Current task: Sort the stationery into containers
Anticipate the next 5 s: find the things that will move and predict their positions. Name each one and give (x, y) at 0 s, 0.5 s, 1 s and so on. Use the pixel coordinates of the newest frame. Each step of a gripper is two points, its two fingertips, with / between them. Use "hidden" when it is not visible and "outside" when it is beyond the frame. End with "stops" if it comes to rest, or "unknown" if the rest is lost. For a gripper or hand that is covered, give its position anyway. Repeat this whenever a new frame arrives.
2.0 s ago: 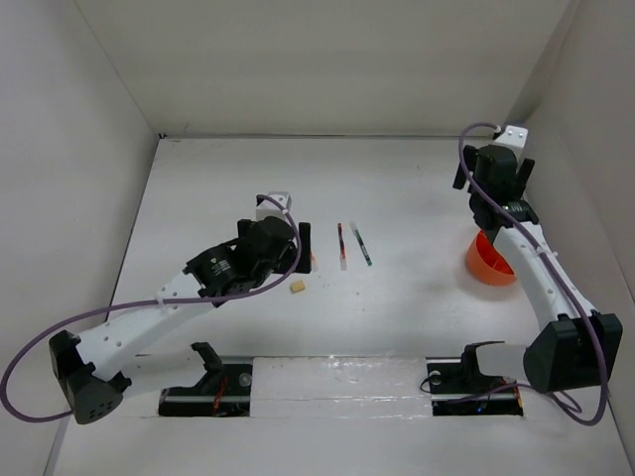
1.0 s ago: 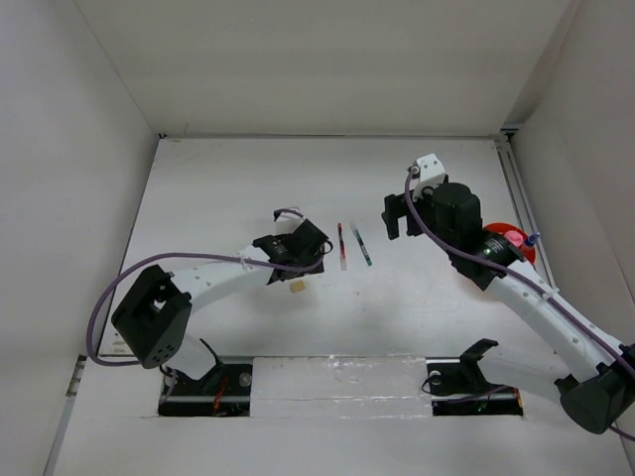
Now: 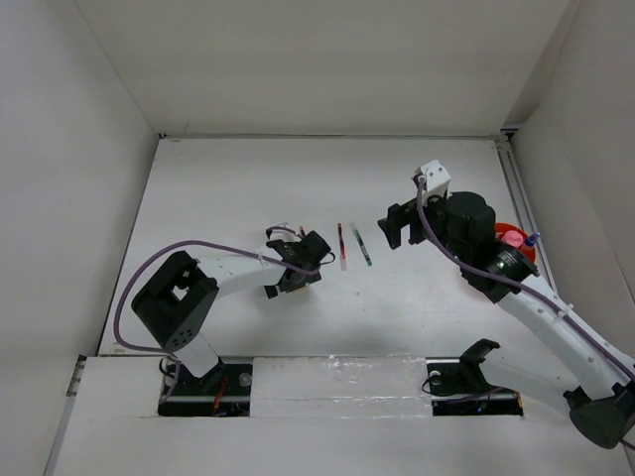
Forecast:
small yellow eraser: (297, 287) (297, 287) (297, 287) hidden hidden hidden hidden (357, 205) (362, 205) (364, 204) hidden
robot's left gripper: (278, 289)/(306, 279) (287, 284)/(300, 279) (292, 287)/(306, 282) (296, 287)/(304, 284) (302, 277)/(310, 274) (322, 203)/(329, 198) (343, 201)/(350, 196) (353, 204)/(360, 199) (358, 204)/(364, 200) (358, 202)/(365, 198) (353, 205)/(364, 197)
robot's right gripper: (378, 220)/(409, 203) (380, 220)/(411, 202) (380, 220)/(411, 202) (380, 220)/(411, 202) (380, 231)/(408, 215) (368, 239)/(390, 221) (346, 234)/(366, 219) (349, 217)/(369, 206) (350, 207)/(368, 200) (355, 200)/(359, 198) (353, 201)/(357, 199)

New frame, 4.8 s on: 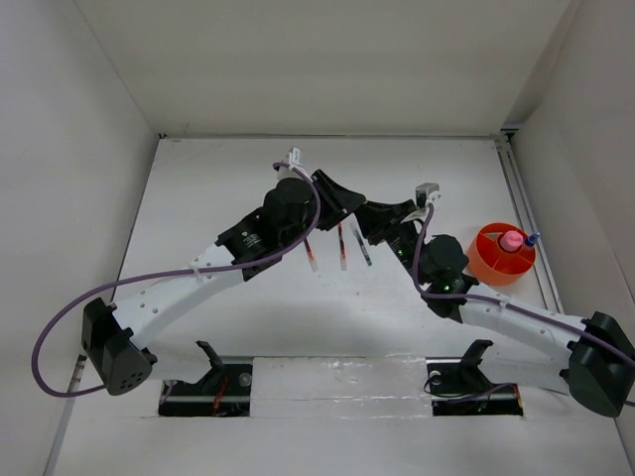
robot's left gripper: (356, 202)/(362, 198) (337, 203)/(367, 185) (279, 217)/(314, 200) (284, 235)/(322, 228) (283, 238)/(321, 233) (283, 239)/(321, 234) (284, 238)/(321, 233) (289, 241)/(325, 236) stops
robot's right gripper: (353, 200)/(357, 198) (366, 206)/(370, 205) (481, 231)/(486, 234) (509, 258)/(512, 263) (500, 243)/(502, 248) (546, 244)/(548, 250) (507, 248)/(511, 252) (501, 259)/(504, 263) (510, 264)/(512, 269) stops

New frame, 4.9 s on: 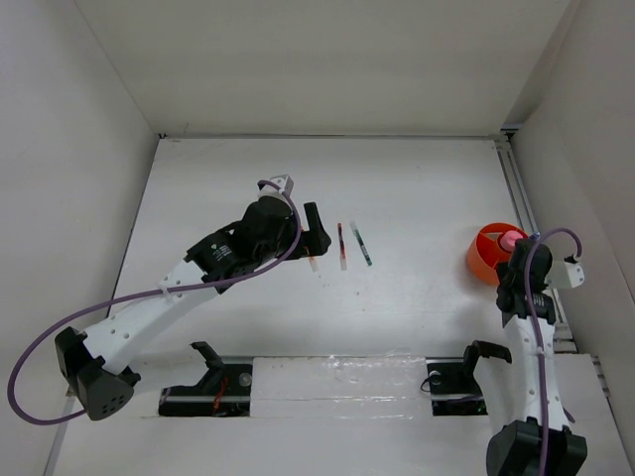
robot's left gripper: (293, 243)/(329, 240) (294, 243)/(330, 240) (295, 242)/(331, 239) (296, 242)/(332, 240) (288, 242)/(324, 235) (287, 245)/(320, 233) (289, 244)/(321, 232) (291, 249)/(321, 237) (293, 261)/(317, 252) (299, 260)/(309, 256) (306, 257)/(308, 256)
robot's right gripper: (511, 265)/(512, 270) (511, 266)/(512, 271) (511, 258)/(514, 273) (513, 254)/(516, 270) (510, 217)/(527, 249) (441, 203)/(477, 206) (384, 221)/(417, 209) (382, 220)/(414, 208) (385, 221)/(417, 209) stops

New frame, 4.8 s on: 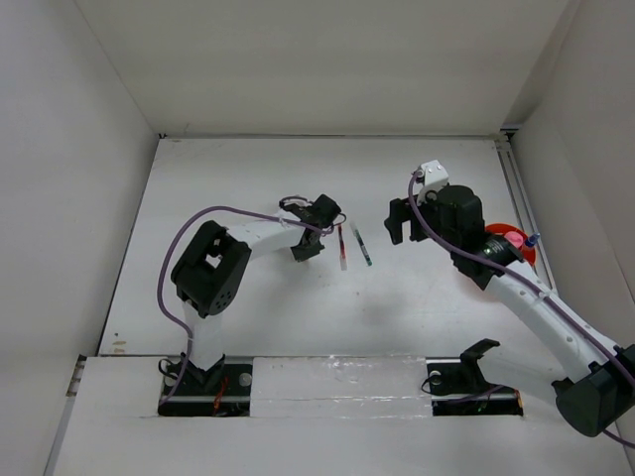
orange pen: (308, 248) (313, 246) (345, 222) (355, 218) (376, 216) (424, 202) (467, 202) (490, 216) (495, 237) (494, 241) (483, 246)
robot's left gripper: (304, 258)/(306, 257) (314, 257)/(315, 257) (342, 239)/(344, 239) (353, 233)/(355, 234) (356, 239)/(358, 240) (337, 234)/(371, 242) (317, 247)/(353, 250) (321, 253)/(356, 256) stops
robot's right gripper: (386, 221)/(417, 209) (389, 219)/(417, 209) (375, 217)/(396, 206) (351, 216)/(366, 209) (351, 207)/(351, 206) (386, 190)/(388, 189) (468, 178)/(471, 177) (488, 194)/(491, 194) (496, 215)/(499, 216) (496, 217)/(499, 217) (493, 217)/(504, 218)

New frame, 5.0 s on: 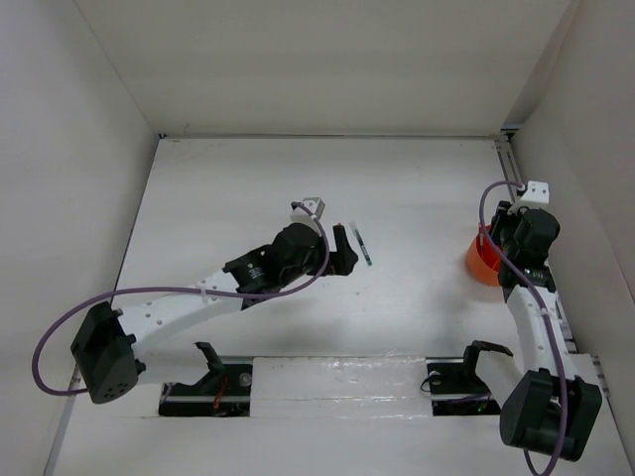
red pen: (341, 247) (341, 247) (341, 247) (342, 247) (344, 245) (363, 235) (376, 227) (390, 221) (432, 210) (482, 215) (484, 233)
robot's left gripper: (322, 254)/(356, 256) (321, 261)/(356, 259) (325, 254)/(357, 250) (333, 257)/(347, 255) (340, 256)/(342, 256) (357, 245)/(359, 245) (374, 242)/(376, 243) (369, 235)/(386, 243) (345, 241)/(378, 253) (325, 256)/(360, 260) (334, 267)/(365, 276)
robot's right gripper: (493, 217)/(505, 218) (443, 198)/(481, 194) (407, 193)/(445, 180) (404, 199)/(439, 185) (411, 198)/(449, 185) (397, 202)/(428, 192) (368, 212)/(389, 203) (371, 207)/(373, 206) (439, 181)/(443, 180) (479, 191)/(482, 191) (481, 211)/(485, 210)

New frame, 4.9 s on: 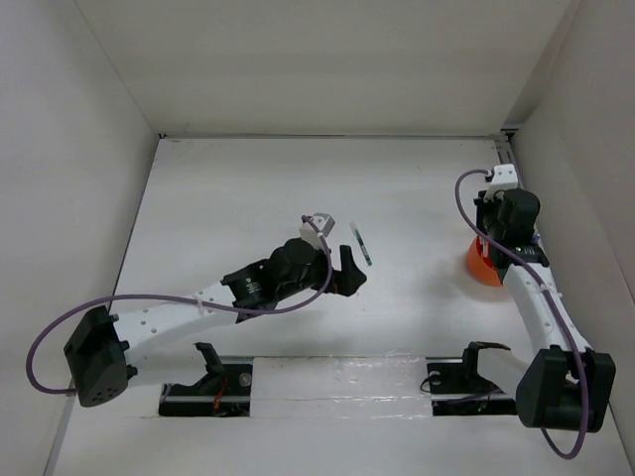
green pen: (361, 244) (361, 244) (361, 244) (361, 244) (361, 244) (361, 244) (360, 244) (353, 247) (354, 228) (361, 219) (366, 217)
robot's left gripper: (334, 267)/(365, 275) (336, 263)/(365, 275) (333, 263)/(363, 273) (342, 248)/(376, 246) (351, 259)/(383, 251) (352, 259)/(368, 253) (359, 256)/(360, 256) (352, 268)/(354, 268) (353, 243)/(355, 243) (360, 232)/(361, 232) (363, 238)/(364, 238)
robot's right gripper: (481, 210)/(484, 210) (482, 216)/(485, 216) (481, 213)/(492, 213) (424, 180)/(463, 174) (412, 175)/(448, 169) (403, 182)/(434, 170) (410, 181)/(441, 171) (409, 179)/(437, 173) (375, 208)/(395, 201) (346, 216)/(363, 209) (351, 198)/(353, 198)

